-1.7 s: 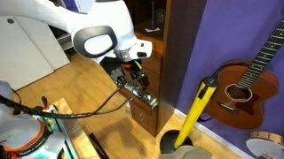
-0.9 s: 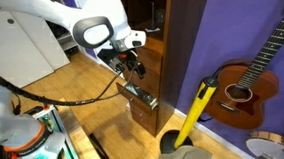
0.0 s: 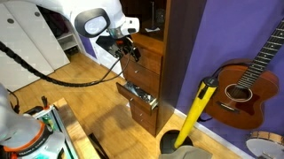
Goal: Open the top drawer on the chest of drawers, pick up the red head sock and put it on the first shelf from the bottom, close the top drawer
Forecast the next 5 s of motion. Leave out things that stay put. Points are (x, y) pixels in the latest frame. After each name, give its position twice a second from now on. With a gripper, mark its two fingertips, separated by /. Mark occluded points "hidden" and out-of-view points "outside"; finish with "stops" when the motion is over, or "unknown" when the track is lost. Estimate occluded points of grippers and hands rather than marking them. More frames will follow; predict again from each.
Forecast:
gripper: (137, 61)/(127, 55) (137, 60)/(130, 56) (134, 58)/(132, 57) (134, 58)/(133, 58) (133, 60)/(131, 59) (127, 66)/(126, 65) (125, 80)/(122, 78) (131, 76)/(122, 69) (134, 64)/(123, 57) (137, 59)/(125, 53) (139, 59)/(129, 54)

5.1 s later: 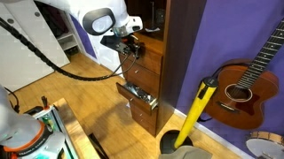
wooden drawer with metal knob: (141, 54) (140, 55) (140, 55) (138, 56) (133, 60) (129, 62) stops
gripper: (138, 58)/(130, 55) (136, 58)/(134, 57) (136, 58)/(134, 57) (131, 61)/(129, 60) (122, 67)/(121, 66) (118, 74)/(115, 71) (121, 88)/(112, 80) (123, 87)/(112, 78) (129, 71)/(116, 64) (133, 55)/(120, 50) (138, 54)/(126, 48)

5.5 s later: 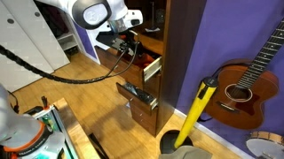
red knit beanie: (137, 60) (137, 60) (138, 60) (138, 57) (136, 52) (134, 45) (135, 36) (138, 31) (141, 27) (143, 26) (144, 28)
gripper: (141, 58)/(129, 53) (140, 61)/(132, 58) (138, 60)/(137, 59) (138, 56)/(137, 56) (135, 46)/(134, 46) (134, 31)/(133, 31) (134, 19)/(133, 18) (139, 13)/(138, 13) (144, 11)/(142, 11) (144, 8)/(143, 7) (150, 10)/(141, 8)

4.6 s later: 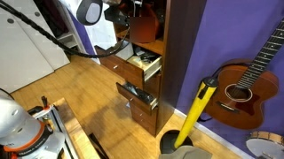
wooden drawer with metal knob: (128, 63) (128, 63) (128, 63) (128, 63) (128, 63) (128, 63) (128, 63) (132, 60) (136, 58) (138, 56) (139, 55)
gripper: (145, 8)/(142, 8) (150, 12)/(140, 10) (146, 27)/(132, 23) (131, 35)/(117, 31) (121, 49)/(109, 42) (119, 60)/(107, 53) (121, 66)/(110, 59) (130, 64)/(118, 58) (136, 63)/(125, 56) (138, 63)/(128, 56) (142, 60)/(132, 52)

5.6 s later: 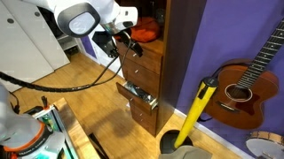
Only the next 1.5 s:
gripper: (141, 56)/(130, 48) (133, 46)/(121, 37) (125, 37)/(113, 29) (121, 35)/(110, 27)

